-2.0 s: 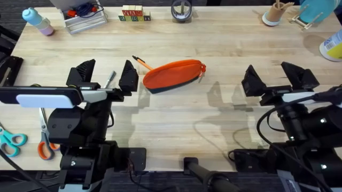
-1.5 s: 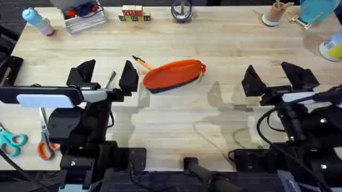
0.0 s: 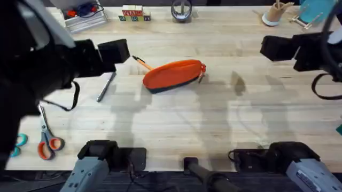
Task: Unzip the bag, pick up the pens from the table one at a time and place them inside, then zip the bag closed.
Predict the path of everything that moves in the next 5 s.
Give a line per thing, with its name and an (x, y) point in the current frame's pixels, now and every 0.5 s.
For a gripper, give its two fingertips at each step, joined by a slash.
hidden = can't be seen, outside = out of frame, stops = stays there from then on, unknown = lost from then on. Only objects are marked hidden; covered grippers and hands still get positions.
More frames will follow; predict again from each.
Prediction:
robot's left gripper: (83, 50)/(118, 46) (99, 59)/(128, 55) (100, 59)/(129, 55) (102, 54)/(131, 58) (96, 42)/(126, 54) (118, 44)/(139, 64) (128, 52)/(142, 73) (142, 58)/(148, 77) (146, 65)/(149, 82) stops
robot's right gripper: (268, 38)/(304, 36) (244, 57)/(272, 54) (242, 56)/(269, 54) stops

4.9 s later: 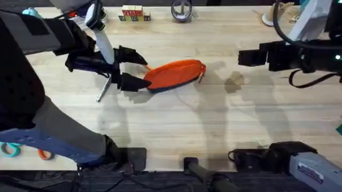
robot's left gripper: (147, 64)/(151, 80) (149, 71)/(149, 71) stops
robot's right gripper: (242, 56)/(269, 54) (242, 56)/(269, 54) (242, 56)/(268, 54) (239, 57)/(265, 54) (227, 61)/(248, 58) (221, 62)/(240, 57) (218, 63)/(235, 57) (215, 62)/(231, 56) (211, 62)/(225, 58) (203, 66)/(215, 62) (200, 70)/(210, 66)

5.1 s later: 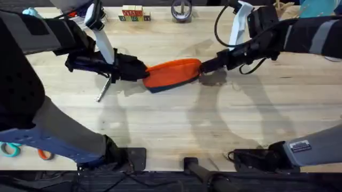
robot's right gripper: (200, 69)/(210, 66) (200, 67)/(209, 64) (202, 67)/(207, 65) (201, 68)/(204, 67) (200, 68)/(200, 68) (204, 67)/(204, 67) (206, 60)/(206, 60) (202, 55)/(202, 55) (192, 56)/(192, 56) (182, 62)/(182, 62) (174, 60)/(174, 60)

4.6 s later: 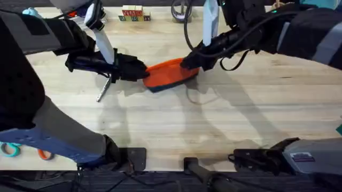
robot's left gripper: (149, 71)/(149, 71) (149, 71)/(149, 71) (148, 71)/(148, 71) (148, 71)/(148, 71) (148, 71)/(148, 71) (148, 71)/(148, 71) (149, 71)/(149, 71) (149, 71)/(149, 71) (148, 66)/(150, 76) (147, 63)/(150, 80) (144, 58)/(147, 74)
robot's right gripper: (181, 63)/(181, 63) (173, 60)/(173, 60) (161, 66)/(161, 66) (153, 68)/(153, 68) (146, 70)/(146, 70) (146, 71)/(146, 71) (137, 83)/(146, 61) (137, 80)/(147, 58) (150, 53)/(164, 32) (178, 52)/(193, 38) (186, 56)/(200, 40)

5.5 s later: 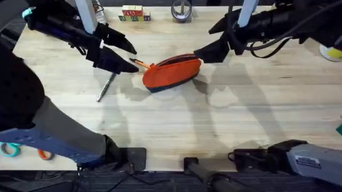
robot's left gripper: (136, 52)/(138, 66) (134, 53)/(139, 61) (118, 44)/(132, 58) (108, 53)/(131, 73) (114, 65)/(136, 81) stops
robot's right gripper: (195, 50)/(209, 32) (195, 50)/(209, 31) (195, 50)/(209, 31) (195, 50)/(209, 31) (202, 41)/(203, 40) (203, 40)/(203, 40) (201, 41)/(201, 41) (196, 48)/(196, 48) (192, 57)/(192, 57) (190, 59)/(190, 59) (189, 66)/(189, 59)

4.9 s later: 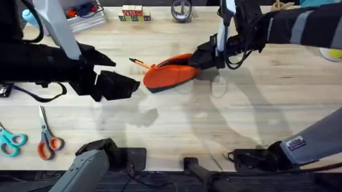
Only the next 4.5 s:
robot's left gripper: (116, 64)/(137, 80) (116, 64)/(137, 80) (116, 64)/(137, 80) (116, 64)/(137, 80) (116, 64)/(137, 79) (116, 64)/(137, 79) (119, 68)/(141, 77) (121, 68)/(143, 63) (100, 78)/(123, 58) (113, 73)/(135, 54)
robot's right gripper: (189, 63)/(189, 62) (188, 72)/(189, 54) (188, 60)/(192, 45) (202, 39)/(214, 22) (214, 35)/(230, 18) (228, 52)/(247, 36) stops

